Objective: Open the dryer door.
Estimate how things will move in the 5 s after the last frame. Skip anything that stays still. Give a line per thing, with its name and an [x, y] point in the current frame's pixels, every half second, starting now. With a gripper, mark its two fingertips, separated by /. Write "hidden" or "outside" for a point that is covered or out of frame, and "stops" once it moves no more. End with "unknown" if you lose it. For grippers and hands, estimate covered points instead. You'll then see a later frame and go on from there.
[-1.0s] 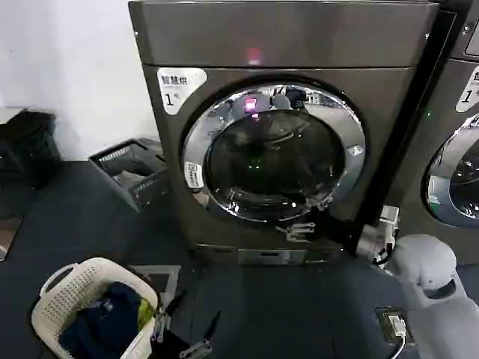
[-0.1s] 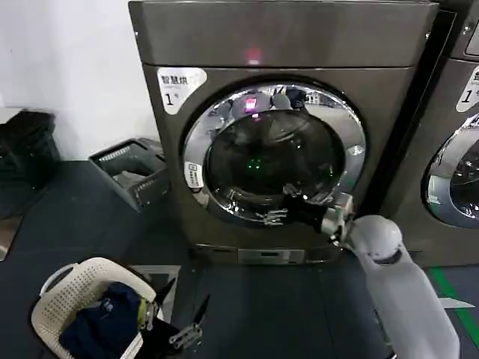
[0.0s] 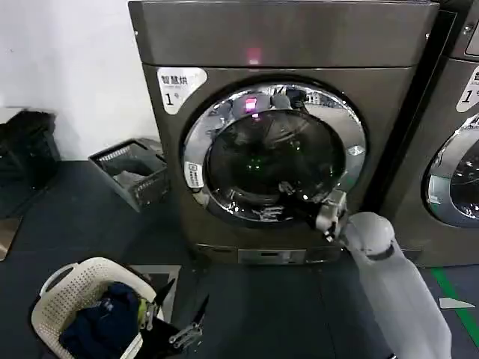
round chrome and glass dryer door: [275, 154] [275, 154] [275, 154] [274, 157] [277, 165] [287, 182] [297, 198] [324, 211] [363, 221] [402, 231] [426, 227]
left gripper: [176, 278]/[209, 294] [169, 277]/[203, 292] [168, 277]/[203, 291] [162, 276]/[196, 289] [157, 266]/[189, 278] [152, 243]/[180, 255] [146, 221]/[171, 233] [183, 224]/[205, 241] [248, 244]/[268, 269] [312, 264]/[331, 297] [368, 261]/[390, 297]
right gripper: [240, 217]/[260, 189] [214, 205]/[234, 181] [194, 199]/[213, 179] [186, 208]/[206, 185] [194, 229]/[210, 198] [224, 267]/[232, 223] [254, 306]/[253, 249] outside outside outside outside

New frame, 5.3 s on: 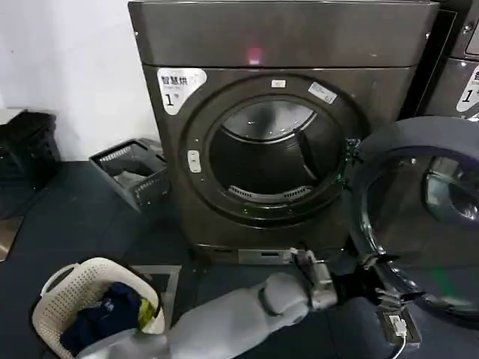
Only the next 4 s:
round chrome and glass dryer door: [439, 221] [445, 217] stops
left gripper: [400, 257]/[425, 292] [416, 236]/[442, 269] [389, 217]/[420, 244] [352, 218]/[383, 248] [314, 218]/[346, 252] [230, 246]/[244, 285] [148, 264]/[153, 303] [102, 273]/[107, 306] [87, 276]/[79, 309]

